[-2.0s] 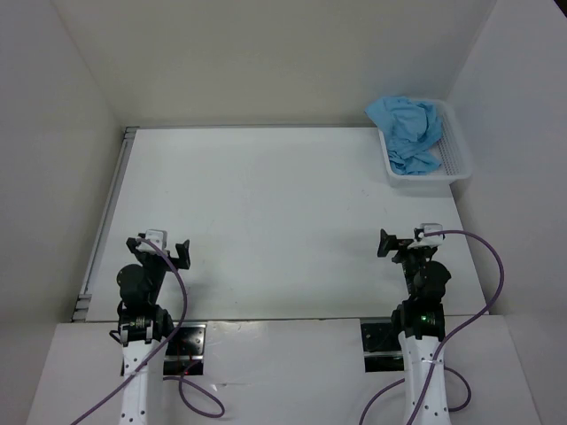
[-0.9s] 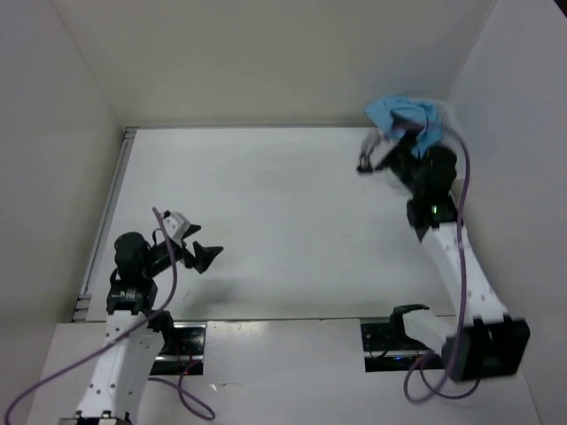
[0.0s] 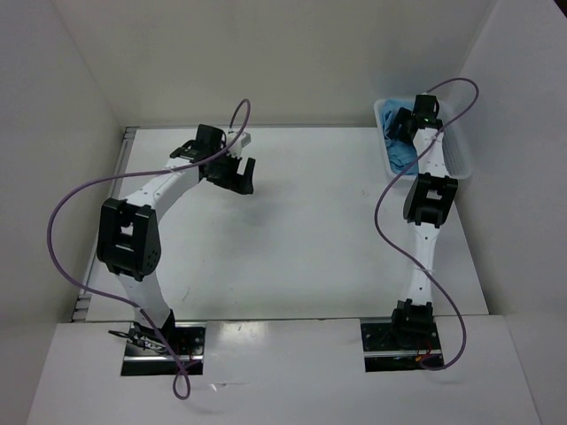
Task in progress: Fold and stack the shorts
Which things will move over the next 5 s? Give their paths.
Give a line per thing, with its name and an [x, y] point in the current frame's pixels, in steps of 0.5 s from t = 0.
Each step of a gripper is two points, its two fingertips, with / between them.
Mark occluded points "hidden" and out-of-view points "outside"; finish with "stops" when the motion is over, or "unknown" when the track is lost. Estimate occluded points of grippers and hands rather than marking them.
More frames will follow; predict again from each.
light blue shorts: [409, 138] [409, 136] [389, 75] [260, 117] [276, 196] [276, 194] [273, 193] [273, 187] [269, 176] [276, 188] [302, 201]
robot's left gripper: [231, 183]/[252, 191] [231, 178]/[253, 187] [196, 156]/[225, 168] [156, 169]/[191, 177] [180, 191]/[209, 202] [216, 210]/[237, 221] [215, 209]/[237, 220] [203, 198]/[228, 209] [215, 181]/[239, 193] [219, 212]/[241, 221] [232, 186]/[253, 195]
robot's right gripper: [392, 138]/[411, 145] [419, 122]/[419, 122] [359, 25]/[359, 25] [282, 93]/[283, 93] [261, 182]/[289, 166] [290, 207]/[311, 200] [284, 208]/[284, 208] [264, 159]/[264, 159] [264, 107]/[264, 107] [279, 141]/[279, 141] [326, 174]/[326, 174]

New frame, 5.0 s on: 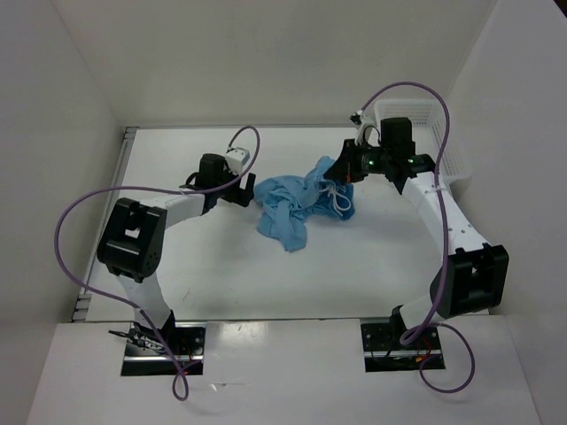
light blue shorts: [302, 201] [304, 203] [308, 196] [288, 153] [255, 157] [273, 204] [287, 204] [289, 203] [289, 203] [289, 203] [270, 190]
robot's left gripper: [232, 186]/[253, 195] [252, 186]/[266, 193] [266, 202]/[266, 202] [177, 114]/[177, 114] [110, 130]/[110, 130] [154, 147]/[154, 147] [198, 154]/[202, 154] [230, 189]/[248, 198] [239, 235]/[255, 243] [248, 236]/[248, 236] [211, 158]/[227, 162]
robot's right gripper: [326, 174]/[326, 174] [327, 181]/[327, 181] [333, 162]/[333, 162] [357, 115]/[357, 115] [378, 119]/[378, 119] [357, 151]/[357, 151] [344, 148]/[353, 153] [349, 166]/[373, 168] [349, 199]/[373, 195] [354, 207]/[354, 207] [331, 217]/[331, 217]

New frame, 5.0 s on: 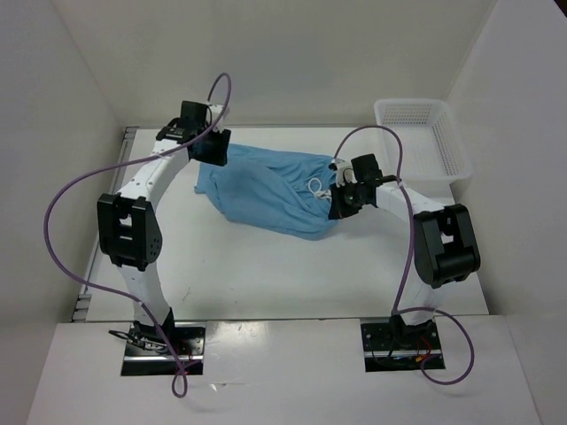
light blue shorts: [268, 189] [268, 189] [268, 189] [270, 189] [260, 192] [259, 215] [260, 232] [260, 232] [262, 229] stops
robot's left gripper: [211, 158]/[227, 162] [204, 207]/[213, 209] [212, 207]/[225, 209] [227, 203]/[228, 203] [172, 206]/[172, 206] [172, 267]/[172, 267] [159, 268]/[171, 270] [184, 224]/[196, 226] [184, 218]/[195, 220] [184, 193]/[202, 196] [197, 196]/[212, 198]
robot's right gripper: [331, 217]/[331, 217] [328, 209]/[328, 209] [327, 208]/[327, 208] [327, 208]/[327, 208] [336, 214]/[336, 214] [346, 247]/[346, 247] [355, 263]/[360, 236] [330, 227]/[344, 205] [347, 271]/[356, 245] [310, 214]/[326, 188] [331, 190]/[352, 177]

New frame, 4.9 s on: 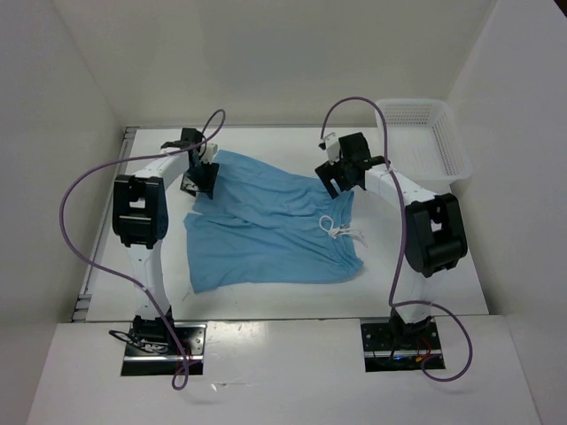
light blue shorts: [263, 228] [263, 228] [263, 228] [263, 228] [263, 227] [262, 225] [267, 208] [264, 235] [266, 241] [265, 246] [265, 246]
robot's left gripper: [197, 196]/[213, 198] [195, 210]/[204, 211] [200, 167]/[212, 167] [210, 170]/[216, 170] [212, 171]/[212, 171] [209, 155]/[209, 155] [178, 133]/[178, 133] [184, 238]/[184, 238] [197, 269]/[197, 269] [191, 270]/[203, 273] [197, 235]/[208, 238]
robot's right gripper: [330, 191]/[350, 177] [330, 189]/[348, 177] [330, 193]/[346, 180] [333, 196]/[348, 183] [337, 198]/[351, 185] [343, 192]/[343, 192] [347, 163]/[347, 163] [356, 209]/[356, 209] [362, 232]/[362, 232] [369, 252]/[372, 231] [358, 251]/[360, 231]

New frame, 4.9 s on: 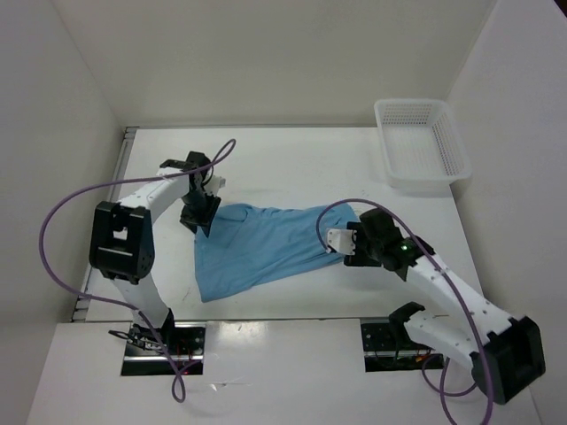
robot's left gripper: [197, 233]/[208, 236] [203, 238]/[203, 238] [202, 227]/[202, 227] [191, 243]/[198, 245] [194, 231]/[202, 231] [198, 227]/[206, 226] [195, 227]/[204, 226] [201, 234]/[205, 234] [199, 234]/[201, 234] [197, 232]/[201, 232] [198, 237]/[198, 237]
robot's right gripper: [365, 253]/[367, 232] [349, 249]/[351, 232] [348, 257]/[348, 252] stops

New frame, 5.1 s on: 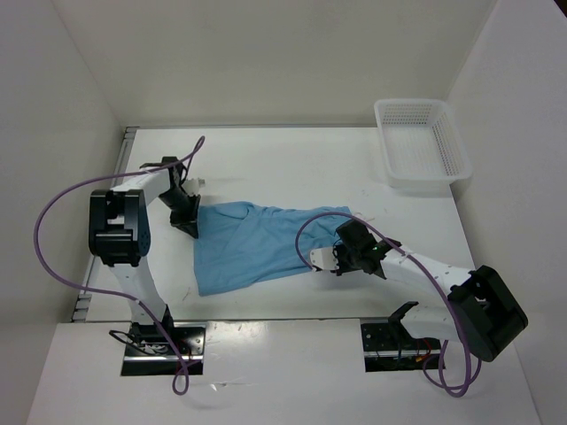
light blue shorts: [264, 243] [264, 239] [264, 234] [264, 232] [264, 232] [264, 232] [265, 231] stops
robot's left gripper: [198, 236]/[198, 236] [196, 212]/[196, 212] [194, 216]/[194, 216] [196, 205]/[196, 205] [198, 206]/[201, 206] [201, 213]/[208, 213] [206, 215]/[206, 215] [201, 210]/[201, 210] [203, 198]/[204, 198] [197, 199]/[205, 199] [234, 197]/[244, 201]
robot's right gripper: [349, 259]/[348, 253] [349, 259]/[348, 253] [349, 260]/[348, 253] [348, 265]/[347, 248] [275, 242]/[275, 227] [244, 239]/[245, 230] [255, 253]/[255, 253] [259, 256]/[259, 256] [264, 244]/[264, 244] [323, 207]/[344, 197] [332, 224]/[354, 220]

